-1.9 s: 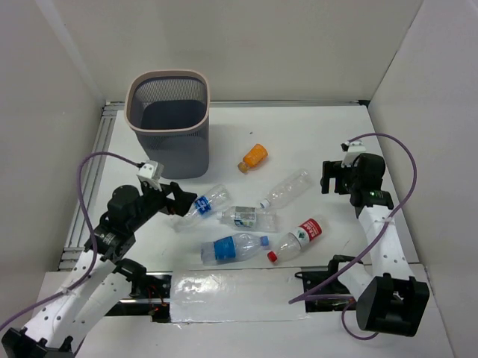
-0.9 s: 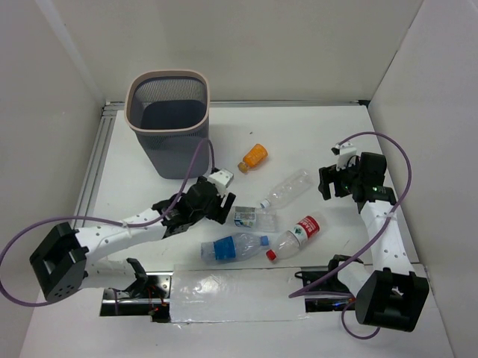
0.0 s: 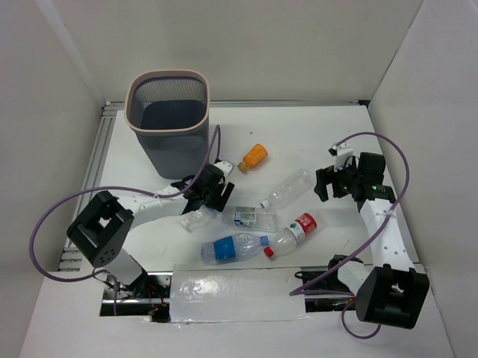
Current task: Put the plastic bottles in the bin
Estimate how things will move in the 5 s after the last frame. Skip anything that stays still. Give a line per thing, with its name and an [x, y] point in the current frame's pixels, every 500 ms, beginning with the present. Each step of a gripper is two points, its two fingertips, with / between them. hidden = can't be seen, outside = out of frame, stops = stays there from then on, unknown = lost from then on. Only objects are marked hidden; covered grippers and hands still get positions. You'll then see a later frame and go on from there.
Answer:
clear bottle with small blue label: [205, 208] [223, 174] [236, 133] [187, 87] [175, 122] [178, 145] stops
clear unlabelled bottle: [288, 189] [288, 191] [288, 192] [288, 192] [287, 192] [286, 192] [285, 180] [263, 131] [222, 125] [182, 132] [181, 135]
robot's left gripper: [206, 193]/[223, 202] [208, 198]/[218, 204] [237, 132]/[249, 139] [168, 63]/[184, 63] [154, 79]/[183, 78] [215, 162]/[236, 182] [220, 218]/[235, 240] [215, 231]/[229, 253] [220, 235]/[234, 257] [218, 237]/[233, 258] [224, 242]/[237, 264]
robot's right gripper: [315, 189]/[336, 180] [314, 192]/[334, 182] [322, 187]/[322, 187] [312, 191]/[324, 182] [304, 199]/[311, 176] [290, 203]/[289, 180] [289, 199]/[285, 186] [269, 140]/[270, 124] [166, 74]/[170, 55] [162, 93]/[172, 68] [265, 69]/[272, 61]

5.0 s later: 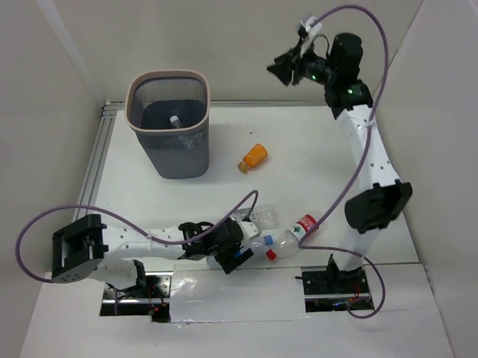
bottle with wide blue label and blue cap: [238, 250] [240, 248] [233, 164] [164, 79] [176, 115] [178, 119] stops
clear bottle with green and white label: [248, 219] [248, 219] [248, 219] [248, 219] [248, 219] [248, 219] [246, 218] [244, 218] [243, 216] [244, 213] [244, 209]
bottle with red label and red cap: [296, 235] [296, 236] [293, 233] [297, 237] [295, 235] [296, 236] [291, 233] [285, 230] stops
robot's left gripper: [224, 242]/[237, 264] [231, 247]/[235, 253] [232, 176]/[239, 184] [155, 80]/[171, 79] [165, 71]/[193, 73] [240, 164]/[254, 188] [236, 199]/[248, 224] [229, 204]/[241, 229] [234, 210]/[243, 235] [237, 204]/[245, 222] [239, 203]/[247, 220]
robot's right gripper: [265, 69]/[272, 61] [286, 156]/[288, 153] [298, 195]/[304, 171] [300, 208]/[304, 181] [295, 217]/[295, 189] [298, 232]/[289, 207] [307, 250]/[294, 228] [303, 232]/[295, 207] [290, 222]/[290, 198] [287, 220]/[291, 197] [285, 218]/[291, 196]

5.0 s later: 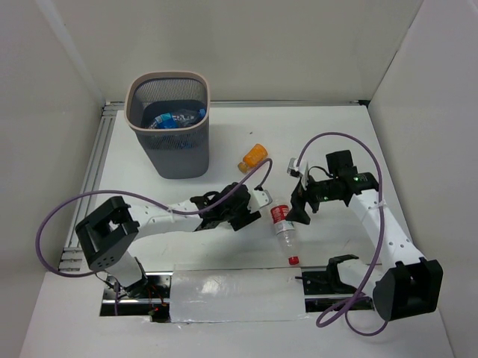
clear bottle with green and white label: [244, 209] [250, 175] [199, 94] [185, 113] [178, 129] [176, 136] stops
bottle with red label and red cap: [285, 230] [287, 229] [285, 229] [286, 229] [286, 229] [285, 229] [287, 227] [271, 139] [225, 73] [177, 74] [173, 102]
robot's left gripper: [239, 203]/[247, 220] [243, 169]/[255, 186] [188, 84]/[210, 90] [157, 72]/[183, 73] [181, 83]/[209, 91] [221, 187]/[242, 206] [213, 207]/[235, 223] [215, 219]/[236, 235] [221, 227]/[239, 244] [222, 226]/[241, 244] [230, 184]/[252, 198]
robot's right gripper: [285, 217]/[292, 196] [289, 201]/[291, 196] [288, 202]/[292, 194] [287, 210]/[295, 190] [278, 201]/[290, 190] [274, 210]/[292, 201] [274, 217]/[287, 211] [273, 128]/[285, 118] [203, 45]/[217, 25] [167, 67]/[183, 45] [286, 40]/[287, 39]

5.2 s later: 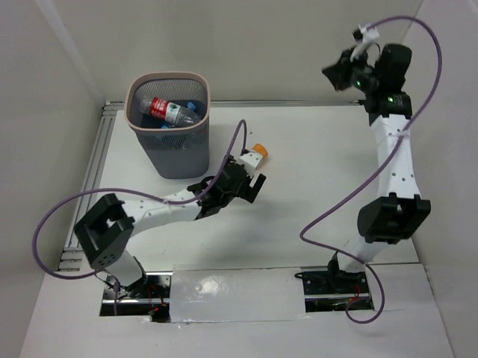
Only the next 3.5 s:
small orange bottle: [254, 157] hidden hidden hidden [261, 115] [194, 84] [188, 127] hidden
robot's left gripper: [236, 173]/[257, 186] [243, 156]/[263, 168] [239, 154]/[257, 166] [244, 155]/[257, 164] [254, 94]/[272, 104] [180, 87]/[201, 90] [169, 83]/[198, 86] [207, 144]/[225, 167]
robot's right gripper: [321, 71]/[321, 71] [311, 171]/[326, 162] [310, 172]/[324, 162] [307, 173]/[321, 164] [307, 177]/[307, 177] [304, 180]/[308, 176] [299, 184]/[315, 173] [312, 179]/[336, 172]

